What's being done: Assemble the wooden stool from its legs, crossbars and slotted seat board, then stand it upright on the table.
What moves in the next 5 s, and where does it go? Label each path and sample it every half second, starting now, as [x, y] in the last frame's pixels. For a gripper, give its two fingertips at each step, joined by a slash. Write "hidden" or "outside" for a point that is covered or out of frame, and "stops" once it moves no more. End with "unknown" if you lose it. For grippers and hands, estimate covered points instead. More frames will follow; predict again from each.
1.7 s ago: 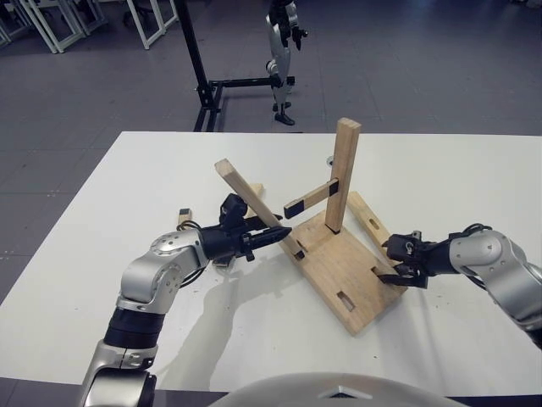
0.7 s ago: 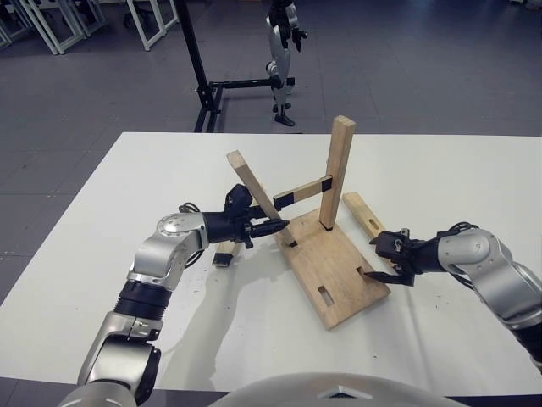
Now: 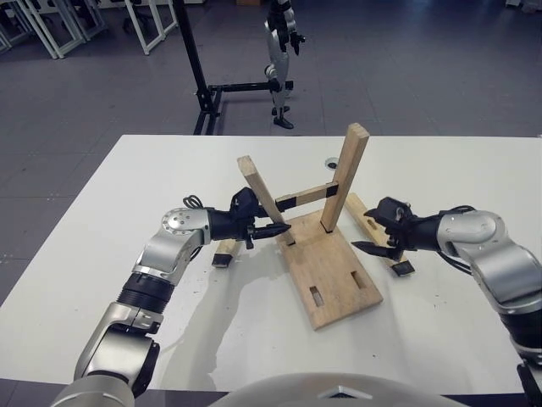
slotted wooden seat board: [327, 268] [323, 264] [323, 264] [322, 263] [322, 263] [314, 265] [305, 271] [303, 278] [304, 278] [309, 277] [313, 278]
wooden stool leg: [267, 202] [263, 198] [264, 196] [264, 195] [264, 196] [254, 197] [247, 199] [247, 200] [250, 200] [257, 198] [268, 196]
wooden stool leg: [344, 179] [339, 175] [341, 175] [341, 175] [341, 175] [332, 176] [326, 181] [329, 188] [332, 189] [342, 190] [354, 193]
short wooden crossbar with black ends: [307, 196] [301, 194] [302, 193] [303, 192] [303, 192] [295, 194] [288, 198] [289, 202] [292, 203] [300, 203] [311, 204]
left gripper: [291, 226]/[282, 209] [288, 223]/[279, 206] [288, 221]/[280, 204] [288, 221]/[280, 203] [287, 221]/[279, 203] [279, 223]/[271, 205] [271, 226]/[265, 209] [271, 229]/[266, 213] [273, 229]/[269, 212] [280, 228]/[277, 211] [288, 228]/[285, 210]
right gripper: [351, 242]/[363, 214] [291, 175]/[299, 167] [285, 173]/[290, 171] [344, 182]/[349, 180] [415, 189]/[421, 186] [387, 184]/[393, 181] [379, 161]/[384, 158] [407, 149]/[413, 146] [345, 133]/[352, 129] [338, 126]/[345, 114] [307, 293]/[309, 261]

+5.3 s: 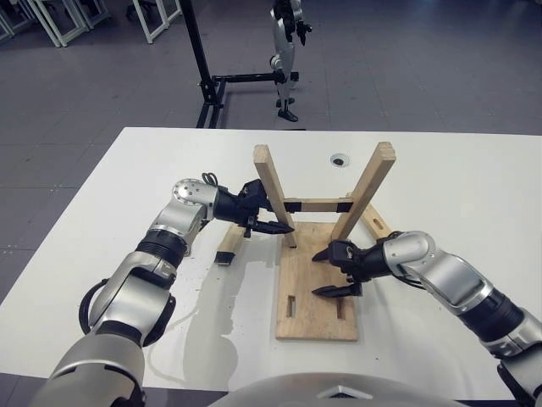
slotted wooden seat board: [317, 280] [315, 282] [308, 281] [308, 281] [308, 275] [305, 241] [310, 229] stops
wooden stool leg: [275, 197] [279, 195] [303, 186] [302, 186] [301, 181] [313, 154] [316, 144] stops
wooden stool leg: [362, 194] [365, 198] [387, 209] [387, 208] [386, 202] [377, 180] [378, 170] stops
short wooden crossbar with black ends: [318, 205] [321, 206] [340, 208] [339, 208] [338, 202] [340, 175] [342, 165] stops
left gripper: [294, 229]/[290, 210] [263, 251]/[266, 215] outside [354, 88]/[343, 83] [357, 82]/[333, 77] outside [245, 153]/[220, 142] [260, 194]/[250, 173] [268, 219]/[266, 193] [266, 226]/[266, 200] [242, 231]/[236, 214]
right gripper: [312, 292]/[312, 259] [309, 295]/[311, 262] [291, 270]/[303, 241] [291, 269]/[304, 241] [288, 259]/[302, 232] [282, 206]/[301, 187] [319, 224]/[326, 194] [320, 260]/[332, 230] [329, 258]/[344, 231] [334, 253]/[350, 228] [327, 245]/[347, 220]

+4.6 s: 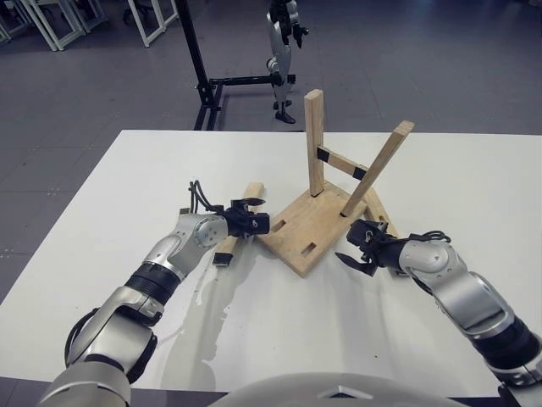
short wooden crossbar with black ends: [183, 232] [183, 233] [184, 233] [205, 198] [257, 111] [316, 90] [308, 97] [315, 98] [310, 125] [381, 184] [397, 204]
left gripper: [265, 227]/[265, 201] [236, 232]/[229, 217] [207, 237]/[193, 233] [209, 210]/[191, 210] [256, 135]/[239, 127] [316, 112]/[294, 100] [306, 124]/[285, 113] [311, 125]/[290, 113] [324, 134]/[294, 109] [265, 125]/[232, 113] [249, 126]/[213, 122]
right gripper: [335, 253]/[351, 227] [325, 243]/[347, 218] [316, 232]/[343, 209] [309, 187]/[335, 169] [305, 89]/[322, 83] [314, 24]/[321, 58] [321, 49]/[328, 65] [325, 43]/[324, 55] [319, 72]/[321, 83] [387, 146]/[394, 149] [401, 170]/[412, 170]

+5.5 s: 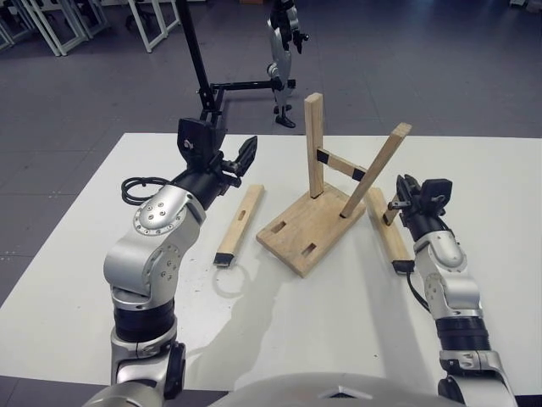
short wooden crossbar with black ends: [398, 203] [423, 207] [433, 209] [433, 209] [433, 209] [429, 215] [431, 214] [433, 214] [428, 212] hidden hidden
wooden stool leg: [389, 230] [411, 231] [418, 236] [418, 236] [418, 236] [417, 236] [418, 235] [418, 235] [414, 235] [444, 99] [399, 40]
left gripper: [257, 136]/[225, 129] [264, 143]/[235, 136] [268, 150]/[240, 142] [268, 150]/[240, 142] [268, 150]/[240, 142] [270, 152]/[242, 144] [270, 156]/[242, 150] [275, 160]/[247, 153] [280, 163]/[252, 156] [256, 128]/[239, 124] [259, 121]/[248, 120]
right gripper: [399, 176]/[407, 175] [427, 180]/[436, 180] [414, 200]/[451, 201] [445, 117]/[474, 118] outside [439, 141]/[473, 144] [443, 180]/[487, 182] [411, 264]/[452, 260] [406, 259]/[436, 253] [465, 132]/[484, 132] [440, 78]/[455, 79]

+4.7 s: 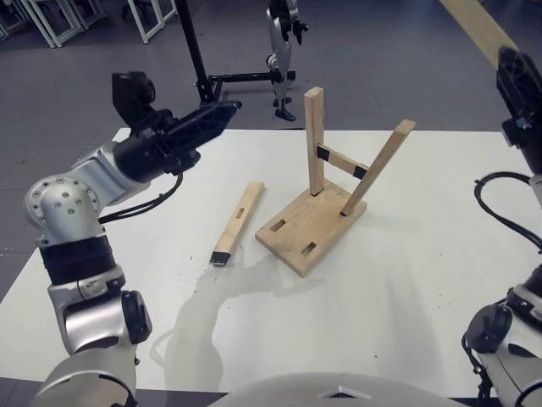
slotted wooden seat board: [311, 227] [311, 227] [311, 227] [311, 227] [311, 227] [311, 227] [311, 227] [316, 229] [329, 231] [354, 228] [354, 228]
wooden stool leg: [315, 142] [315, 142] [315, 142] [315, 142] [315, 142] [315, 142] [315, 142] [312, 144] [309, 150] [313, 158] [313, 158]
wooden stool leg: [378, 168] [378, 168] [378, 168] [378, 168] [378, 168] [378, 168] [378, 168] [379, 164] [380, 157] [381, 147] [381, 147]
short wooden crossbar with black ends: hidden hidden [302, 45] [289, 67] [293, 78] [276, 82] [258, 80] [256, 80] [276, 94] [328, 150] [326, 174]
wooden stool leg: [466, 8] [354, 60] [261, 106] [251, 124] [236, 120] [228, 119] [207, 110] [200, 104] [217, 114] [271, 166] [272, 193]
left gripper: [240, 104]/[230, 103] [272, 132]/[260, 131] [291, 152]/[282, 149] [279, 135]/[275, 148] [274, 121]/[280, 128] [260, 113]/[266, 119] [244, 110]/[243, 114] [243, 110]/[238, 113] [263, 124]/[253, 123] [314, 180]/[291, 169] [310, 204]/[292, 196]
right gripper: [501, 48]/[518, 51] [399, 97]/[413, 98] [315, 141]/[327, 139] [305, 157]/[318, 155] [294, 173]/[309, 168] [293, 183]/[305, 177] [293, 247]/[304, 222] [310, 285]/[316, 250] [343, 292]/[342, 255] [379, 264]/[384, 232] [364, 198]/[392, 183]

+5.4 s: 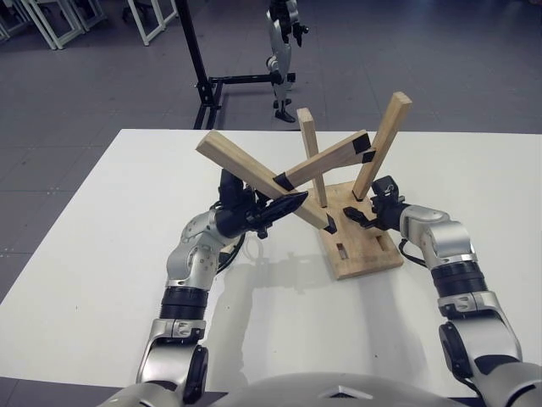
slotted wooden seat board: [354, 228] [340, 239] [334, 238] [335, 235] [333, 225] [333, 225] [334, 223] [338, 218] [329, 231] [328, 240] [327, 247]
wooden stool leg: [313, 158] [288, 171] [283, 169] [287, 167] [287, 158] [288, 157] [289, 155] [291, 152] [293, 159] [296, 163] [298, 166]
wooden stool leg: [381, 147] [356, 153] [352, 152] [357, 149] [355, 142] [356, 141] [356, 140] [356, 137] [363, 153] [369, 161] [374, 168]
short wooden crossbar with black ends: [347, 159] [324, 170] [319, 169] [324, 165] [322, 157] [323, 156] [323, 155] [325, 151] [328, 163] [332, 169] [335, 174]
short wooden crossbar with black ends: [323, 162] [325, 172] [321, 209] [323, 215] [323, 204] [324, 199] [332, 201] [350, 193] [348, 230] [343, 242] [338, 251]
wooden stool leg: [267, 181] [271, 193] [276, 224] [279, 231] [279, 218] [280, 214] [289, 213] [309, 199] [301, 227] [293, 234] [287, 239]
left gripper: [308, 193]/[289, 185] [311, 204]/[292, 197] [308, 233]/[290, 225] [312, 242]/[294, 231] [312, 229]/[294, 218] [313, 224]/[294, 214] [319, 225]/[303, 213] [335, 215]/[324, 199] [326, 246]/[322, 225] [319, 256]/[318, 234] [311, 265]/[312, 240]
right gripper: [344, 209]/[372, 198] [328, 218]/[353, 207] [338, 187]/[366, 181] [348, 164]/[379, 159] [351, 184]/[380, 179] [361, 194]/[391, 189] [374, 190]/[403, 188] [372, 192]/[401, 187] [397, 188]/[427, 188] stops

